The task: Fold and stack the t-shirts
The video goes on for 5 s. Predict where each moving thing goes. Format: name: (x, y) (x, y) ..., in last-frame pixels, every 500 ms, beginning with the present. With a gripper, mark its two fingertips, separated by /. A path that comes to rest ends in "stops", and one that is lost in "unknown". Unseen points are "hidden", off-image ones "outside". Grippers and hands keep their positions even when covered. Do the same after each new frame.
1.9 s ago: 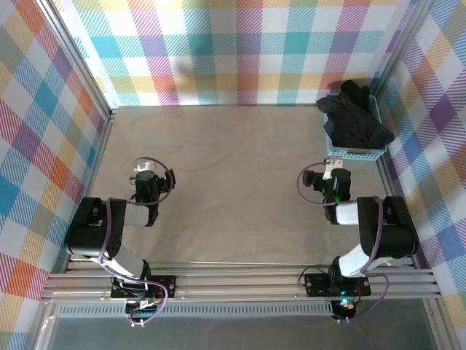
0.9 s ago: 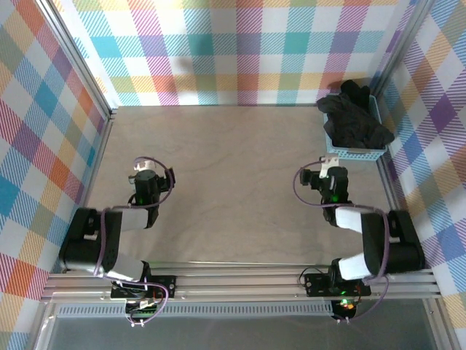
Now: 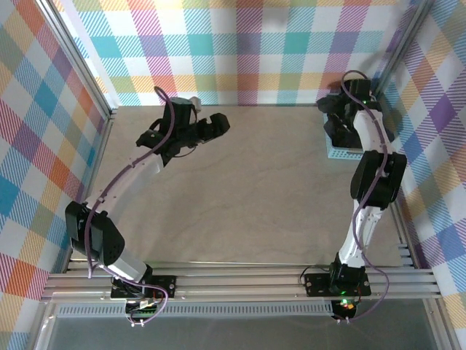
dark gray t-shirt: (355, 124) (354, 124) (349, 119) (343, 112) (308, 77) (210, 150) (191, 168) (196, 163) (201, 158) (213, 166) (225, 164)
robot's left gripper: (205, 133)/(225, 123) (205, 130)/(224, 122) (200, 128)/(219, 120) (202, 130)/(221, 122) (188, 135)/(210, 125) (152, 150)/(177, 135) (166, 188)/(188, 171) (193, 179)/(202, 166) (167, 160)/(167, 160) (139, 160)/(139, 160) (148, 140)/(148, 140)
robot's right gripper: (338, 112)/(354, 128) (343, 122)/(351, 138) (345, 126)/(345, 126) (343, 90)/(344, 91) (312, 33)/(312, 33) (178, 149)/(194, 148) (230, 137)/(244, 143) (229, 146)/(236, 149) (251, 139)/(251, 139) (288, 130)/(288, 130) (296, 128)/(296, 128)

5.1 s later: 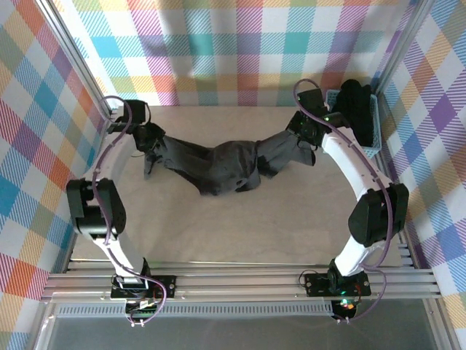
dark gray t-shirt: (228, 162) (230, 160) (230, 160) (224, 163) (211, 172) (199, 179) (199, 179) (199, 179) (199, 179) (199, 174) (203, 149)
robot's left gripper: (154, 143)/(159, 135) (210, 186)/(227, 178) (212, 188)/(233, 186) (216, 178)/(216, 178) (152, 167)/(152, 166) (142, 197)/(142, 197) (142, 200)/(142, 200) (144, 199)/(144, 199) (144, 194)/(144, 194) (145, 183)/(145, 183) (122, 129)/(123, 129)
robot's right gripper: (300, 128)/(300, 129) (304, 150)/(311, 154) (296, 172)/(308, 180) (296, 175)/(299, 177) (303, 177)/(303, 177) (285, 180)/(294, 188) (281, 167)/(287, 175) (280, 164)/(285, 171) (280, 169)/(285, 178) (284, 160)/(284, 160) (308, 102)/(309, 102)

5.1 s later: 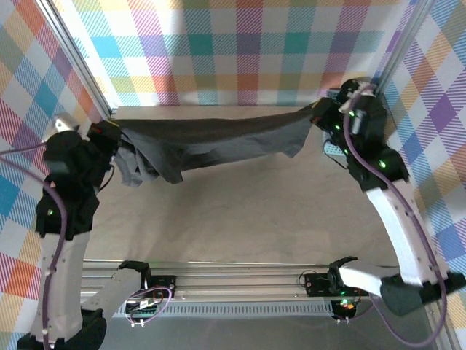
dark gray t-shirt: (204, 142) (215, 150) (230, 160) (222, 170) (222, 170) (222, 170) (222, 170) (221, 169) (220, 168) (219, 166) (217, 163)
robot's left gripper: (111, 123)/(111, 123) (99, 75)/(99, 75) (156, 126)/(166, 113) (133, 203)/(139, 196) (137, 197)/(147, 188) (142, 190)/(143, 190) (140, 186)/(140, 185) (140, 186)/(140, 186) (138, 179)/(138, 179) stops
robot's right gripper: (320, 101)/(320, 101) (343, 68)/(343, 68) (287, 95)/(303, 102) (282, 172)/(290, 177) (281, 200)/(289, 206) (295, 191)/(305, 199) (295, 194)/(300, 198) (300, 186)/(300, 186) (298, 176)/(298, 176) (298, 158)/(298, 158) (295, 154)/(295, 154)

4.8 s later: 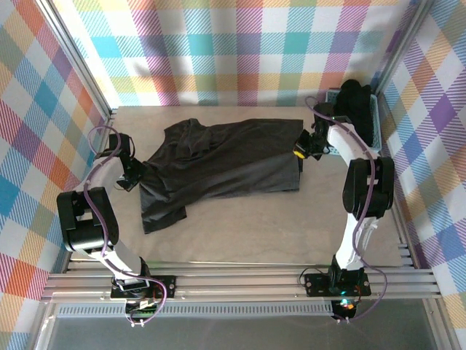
dark gray t-shirt: (218, 164) (217, 163) (217, 163) (217, 163) (217, 163) (217, 162) (216, 162) (221, 152) (212, 112) (211, 126) (211, 100)
robot's left gripper: (138, 180)/(138, 180) (137, 178)/(137, 178) (137, 179)/(137, 178) (138, 178)/(138, 178) (138, 178)/(138, 178) (139, 178)/(139, 178) (139, 177)/(139, 177) (144, 151)/(144, 151) (112, 79)/(112, 78) (73, 43)/(73, 43) (121, 51)/(121, 50)
robot's right gripper: (298, 153)/(298, 153) (295, 155)/(295, 155) (300, 161)/(307, 167) (292, 183)/(296, 187) (292, 181)/(296, 185) (293, 174)/(293, 174) (293, 170)/(293, 170) (296, 143)/(296, 143) (321, 76)/(321, 76) (357, 52)/(357, 52) (320, 41)/(320, 41)

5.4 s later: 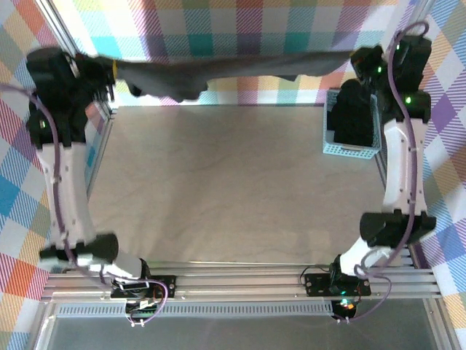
dark gray t-shirt: (211, 74) (220, 143) (220, 151) (213, 161) (216, 170) (230, 172) (226, 172) (222, 172) (222, 173) (222, 174) (221, 177)
robot's left gripper: (114, 63)/(114, 63) (152, 191)/(157, 176) (170, 164)/(173, 158) (168, 178)/(170, 174) (157, 191)/(158, 187) (184, 183)/(186, 179) (164, 186)/(171, 176) (169, 248)/(179, 240) (180, 262)/(187, 256) (195, 260)/(195, 260) (186, 267)/(186, 267)
robot's right gripper: (354, 54)/(354, 54) (319, 159)/(327, 169) (293, 152)/(301, 159) (283, 159)/(291, 165) (279, 184)/(288, 190) (305, 184)/(314, 192) (291, 175)/(302, 182) (292, 197)/(302, 205) (290, 210)/(301, 218) (305, 214)/(314, 223) (314, 215)/(320, 222)

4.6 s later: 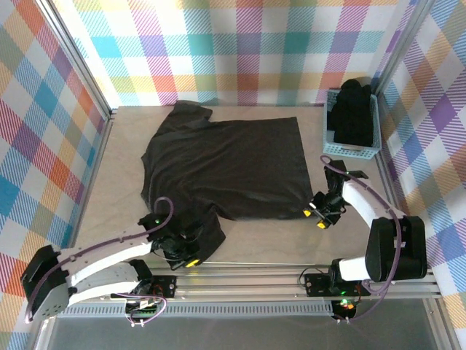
dark gray t-shirt: (222, 174) (221, 177) (221, 179) (222, 174) (224, 168) (225, 161) (225, 157) stops
robot's left gripper: (194, 262)/(194, 262) (185, 268)/(185, 268) (184, 275)/(184, 275) (189, 234)/(189, 234) (184, 184)/(184, 184) (179, 150)/(179, 150) (167, 147)/(167, 147) (160, 148)/(160, 147) (157, 152)/(157, 152) (155, 153)/(156, 152) (148, 175)/(159, 165)
robot's right gripper: (308, 215)/(317, 223) (314, 216)/(320, 223) (316, 219)/(316, 219) (320, 211)/(320, 211) (316, 192)/(316, 193) (313, 182)/(313, 182) (312, 173)/(312, 173) (307, 168)/(307, 168) (306, 164)/(306, 164) (304, 159)/(305, 161) (303, 162)/(313, 170)

